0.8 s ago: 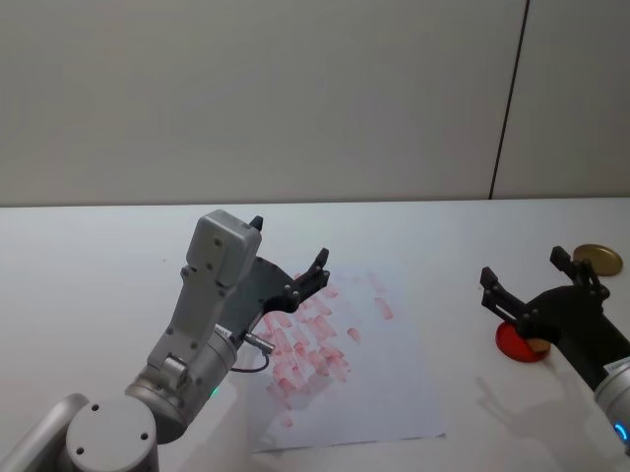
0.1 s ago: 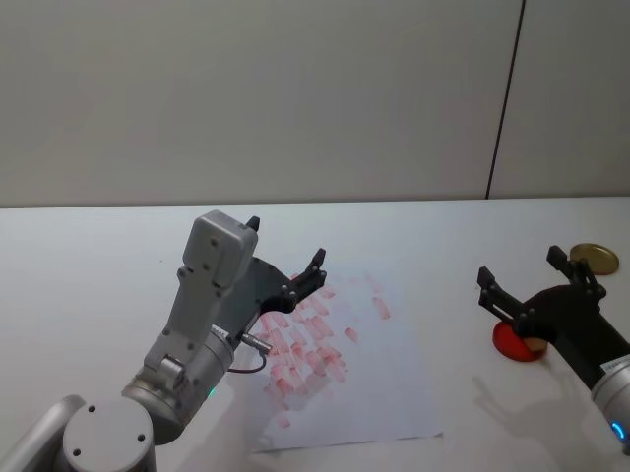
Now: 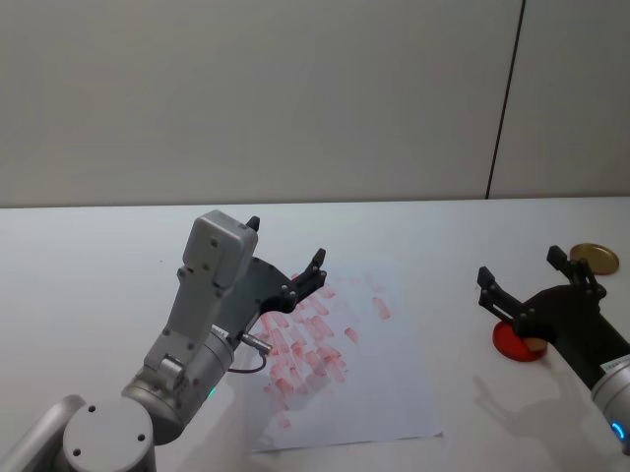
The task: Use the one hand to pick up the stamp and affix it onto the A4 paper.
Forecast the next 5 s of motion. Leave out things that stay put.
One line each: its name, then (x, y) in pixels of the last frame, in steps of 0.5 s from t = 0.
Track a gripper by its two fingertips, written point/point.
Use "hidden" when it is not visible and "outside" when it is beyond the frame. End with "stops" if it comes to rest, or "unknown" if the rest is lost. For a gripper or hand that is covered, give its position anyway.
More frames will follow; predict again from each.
wooden stamp: (534, 330) (534, 330) (534, 330) (534, 330) (534, 330) (534, 330) (535, 330) (537, 330) (537, 333) (534, 327) (519, 291)
robot's right gripper: (483, 277)/(548, 256) (483, 277)/(548, 256) (484, 276)/(549, 255) (500, 276)/(565, 261) (506, 289)/(569, 279) (502, 307)/(558, 298) (517, 316)/(548, 311) (530, 319)/(543, 316) (530, 326)/(543, 324) (527, 323)/(540, 321) (516, 274)/(529, 271)

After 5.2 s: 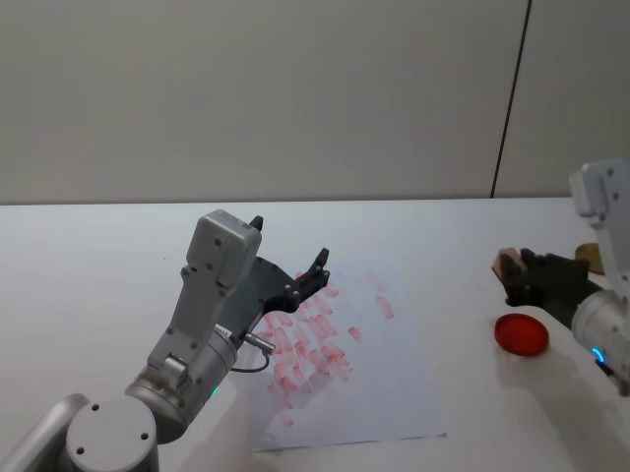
wooden stamp: (511, 269) (450, 283) (411, 315) (386, 330) (378, 333) (374, 333) (379, 324) (412, 280) (459, 282) (508, 297) (542, 312)
white paper with red marks: (337, 354) (337, 354) (337, 354) (333, 353) (326, 355) (322, 355) (326, 346) (331, 345) stops
robot's right gripper: (501, 262)/(514, 257) (439, 280)/(451, 274) (395, 314)/(406, 308) (376, 328)/(387, 321) (369, 333)/(380, 326) (369, 337)/(379, 330) (372, 326)/(383, 320) (398, 273)/(410, 267) (475, 262)/(489, 257) (524, 294)/(538, 290) (535, 305)/(549, 301)

